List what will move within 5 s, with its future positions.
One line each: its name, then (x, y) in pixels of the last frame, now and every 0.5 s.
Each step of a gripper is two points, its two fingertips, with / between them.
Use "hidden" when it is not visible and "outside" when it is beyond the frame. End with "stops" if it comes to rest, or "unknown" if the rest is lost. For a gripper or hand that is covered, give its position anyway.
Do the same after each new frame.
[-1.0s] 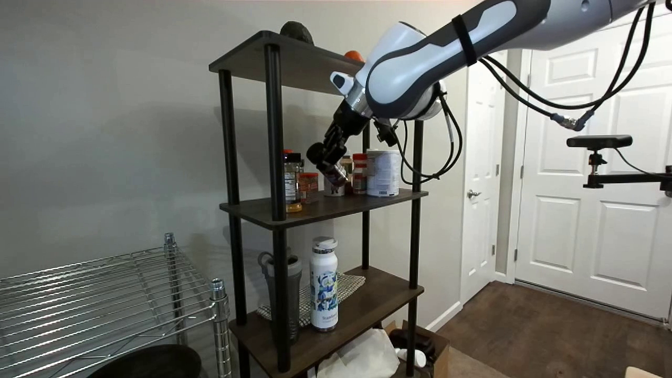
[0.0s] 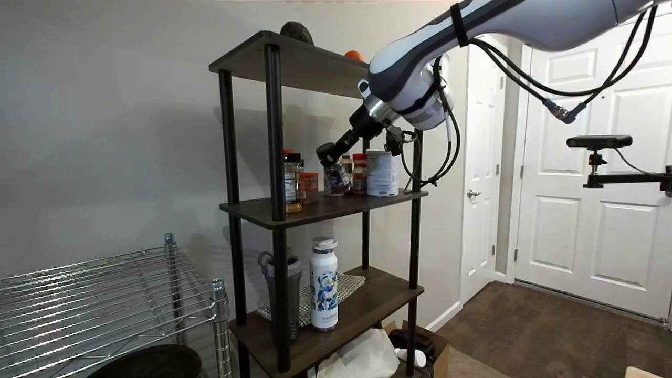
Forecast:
clear spice jar with black lid: (334, 169) (335, 167) (334, 168) (335, 173) (337, 176) (340, 178) stops
gripper: (330, 159)/(324, 165) (334, 158)/(326, 161) (331, 159)/(325, 161) (330, 165)/(325, 165) (334, 168)/(329, 168) (337, 167)/(330, 166) (341, 162)/(333, 164) (348, 162)/(341, 174) stops

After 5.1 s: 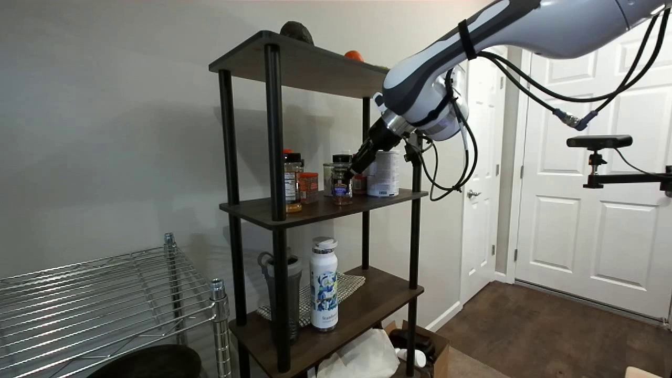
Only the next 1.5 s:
gripper: (352, 164)/(346, 177) (366, 162)/(362, 175) (385, 155)/(384, 168) (390, 153)/(390, 167)

